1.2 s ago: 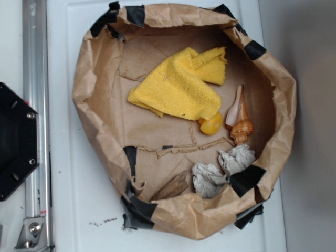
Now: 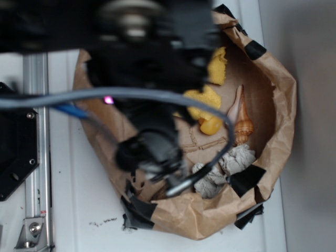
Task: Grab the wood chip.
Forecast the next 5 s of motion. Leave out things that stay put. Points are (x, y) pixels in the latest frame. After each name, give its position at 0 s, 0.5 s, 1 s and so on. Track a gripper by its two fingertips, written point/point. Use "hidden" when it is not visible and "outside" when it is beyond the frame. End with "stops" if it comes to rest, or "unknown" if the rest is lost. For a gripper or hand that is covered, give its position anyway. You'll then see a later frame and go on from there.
robot's right gripper: (122, 85)/(151, 140) (163, 105)/(191, 150) (151, 134)/(175, 176) (146, 99)/(175, 139) (166, 117)/(193, 155) (153, 139)/(178, 178) (140, 118)/(167, 160) (137, 102)/(167, 144) (149, 109)/(180, 148) (155, 122)/(184, 158) (161, 138)/(189, 173)

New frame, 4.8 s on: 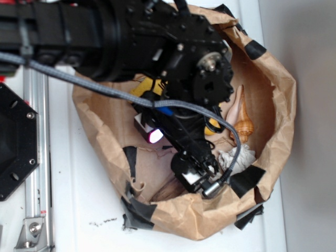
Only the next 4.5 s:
robot's right gripper: (159, 128)/(188, 162) (158, 159)/(182, 198) (156, 169)/(178, 209) (158, 154)/(180, 192) (156, 132)/(181, 168) (160, 134)/(185, 171) (145, 146)/(174, 182) (149, 159)/(175, 194) (160, 156)/(182, 187) (164, 157)/(178, 176)

